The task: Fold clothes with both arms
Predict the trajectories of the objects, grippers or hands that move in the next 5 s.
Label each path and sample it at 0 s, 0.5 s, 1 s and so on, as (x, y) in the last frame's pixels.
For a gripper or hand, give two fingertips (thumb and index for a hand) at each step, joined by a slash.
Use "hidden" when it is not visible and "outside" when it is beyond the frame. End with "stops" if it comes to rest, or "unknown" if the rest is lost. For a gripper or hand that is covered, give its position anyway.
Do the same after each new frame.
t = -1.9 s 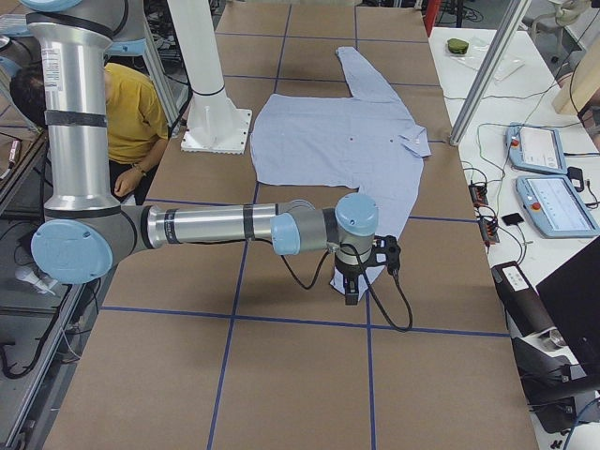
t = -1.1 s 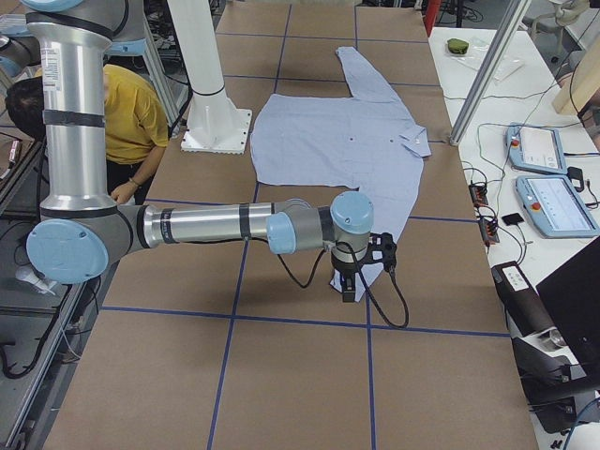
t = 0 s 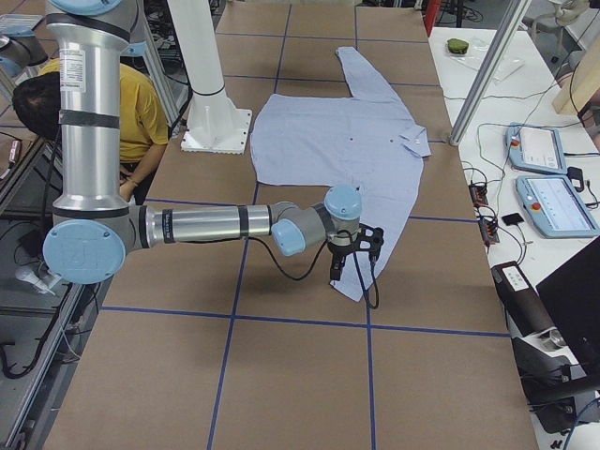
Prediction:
light blue shirt: (346, 153) (346, 153) (346, 153) (346, 153) (346, 153) (346, 152) (346, 150) (344, 146) (342, 141) (341, 137) (341, 136)
hand on the right: (118, 192)/(120, 201) outside outside outside outside outside outside outside outside (117, 179)/(121, 186) (117, 179)/(120, 185)
robot's right gripper: (344, 249)/(338, 276) (345, 258)/(335, 282) (343, 267)/(332, 288) (342, 270)/(331, 290) (344, 273)/(335, 291) (342, 279)/(338, 286) (344, 264)/(344, 265) (372, 206)/(372, 207) (383, 139)/(383, 139) (377, 108)/(376, 108) (371, 101)/(370, 104)

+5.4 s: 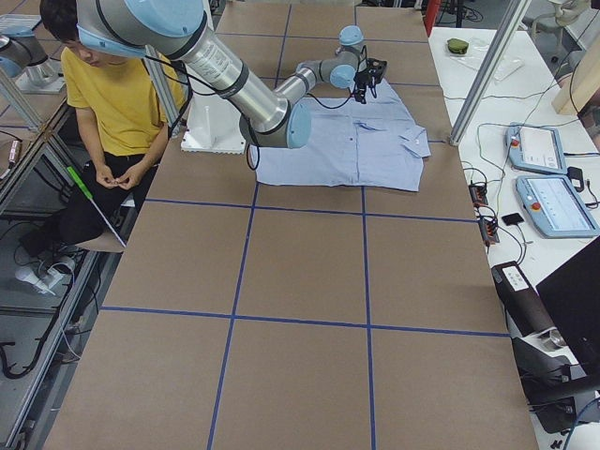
robot's left gripper: outside (356, 3)/(353, 9) (351, 25)/(352, 31) (345, 38)/(347, 43) (342, 43)/(344, 47) (342, 46)/(343, 49) (341, 48)/(342, 51) (341, 50)/(341, 50) (347, 49)/(347, 49) (367, 67)/(367, 67) (368, 104)/(368, 104)
robot's right gripper: (371, 89)/(364, 104) (382, 88)/(373, 104) (389, 110)/(377, 127) (388, 116)/(377, 133) (387, 116)/(376, 134) (386, 118)/(376, 136) (386, 119)/(375, 136) (385, 117)/(375, 135) (387, 116)/(376, 134) (395, 128)/(385, 147) (400, 161)/(391, 183)

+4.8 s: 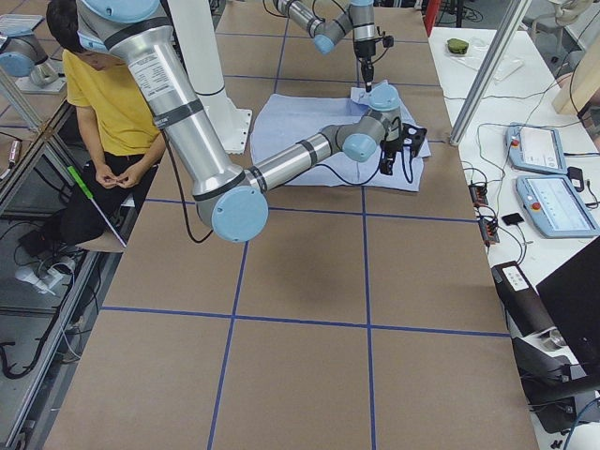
robot's left gripper: (369, 93)/(369, 93) (366, 120)/(366, 120) (359, 132)/(361, 134) (345, 112)/(348, 114) (338, 90)/(339, 91) (342, 85)/(342, 88) (342, 85)/(342, 88) (341, 86)/(341, 89) (341, 87)/(341, 90) (337, 90)/(340, 93) (298, 95)/(303, 99)
robot's right gripper: (400, 153)/(390, 174) (399, 168)/(390, 191) (398, 172)/(389, 194) (375, 161)/(365, 182) (320, 156)/(307, 174) (280, 160)/(266, 175) (272, 168)/(258, 182) (271, 172)/(258, 184) (265, 178)/(262, 181) (262, 176)/(262, 176) (262, 173)/(262, 174)

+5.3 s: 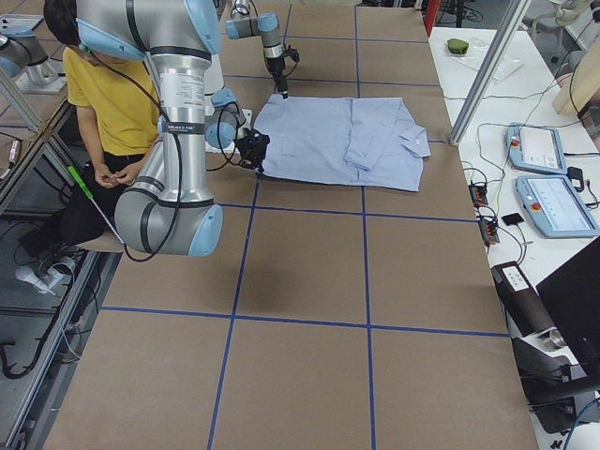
light blue shirt: (340, 141) (340, 141) (340, 141) (340, 141) (342, 140) (345, 138) (348, 136) (354, 136) (363, 138) (372, 141) (378, 143)
robot's left gripper: (283, 93)/(288, 99) (272, 92)/(276, 99) (271, 93)/(275, 99) (272, 94)/(275, 99) (273, 97)/(274, 98) (274, 92)/(274, 92) (281, 72)/(281, 72) (318, 58)/(318, 58) (340, 59)/(341, 59) (363, 71)/(363, 71) (383, 84)/(384, 84)
robot's right gripper: (262, 172)/(262, 173) (262, 172)/(261, 172) (262, 172)/(262, 172) (262, 172)/(261, 172) (262, 171)/(261, 171) (262, 169)/(262, 169) (276, 154)/(276, 154) (315, 134)/(314, 134) (340, 124)/(340, 124) (368, 137)/(368, 137) (389, 161)/(388, 162)

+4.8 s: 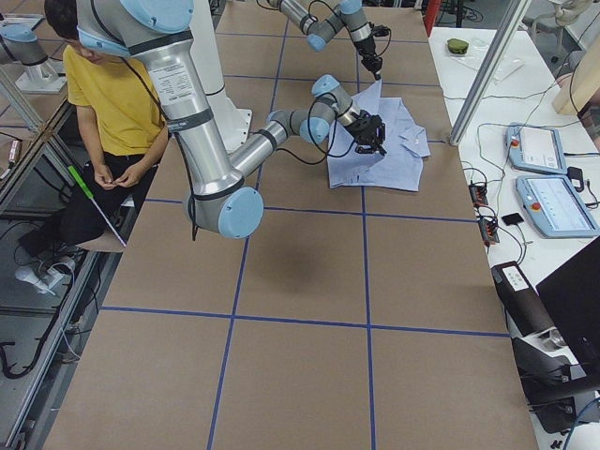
robot's left gripper: (378, 80)/(378, 80) (391, 90)/(391, 90) (398, 92)/(400, 95) (397, 90)/(402, 94) (396, 84)/(401, 88) (393, 79)/(398, 83) stops
robot's right gripper: (384, 154)/(384, 154) (395, 174)/(395, 174) (403, 186)/(401, 188) (411, 185)/(404, 191) (413, 162)/(403, 173) (369, 165)/(357, 178) (350, 172)/(339, 184) (346, 174)/(334, 186) (342, 178)/(330, 191) (338, 179)/(328, 189) (333, 180)/(333, 180)

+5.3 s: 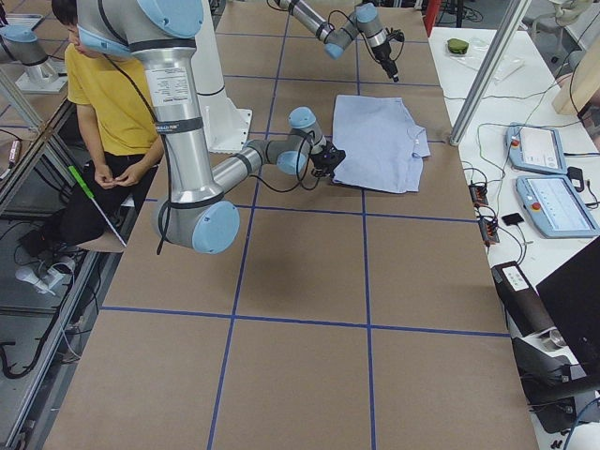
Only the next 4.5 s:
light blue shirt: (378, 143) (365, 147) (337, 152) (308, 158) (295, 160) (295, 160) (295, 160) (298, 159) (304, 156) (308, 153)
robot's left gripper: (392, 78)/(397, 82) (391, 78)/(396, 81) (373, 76)/(377, 78) (335, 80)/(339, 80) (312, 86)/(316, 87) (306, 104)/(312, 107) (308, 106)/(313, 110) (310, 108)/(314, 111) (315, 109)/(316, 110) (334, 102)/(334, 102)
robot's right gripper: (333, 176)/(333, 176) (313, 166)/(313, 166) (261, 155)/(261, 155) (228, 146)/(228, 147) (266, 143)/(256, 152) (299, 148)/(283, 164) (306, 154)/(290, 170) (309, 156)/(293, 173) stops

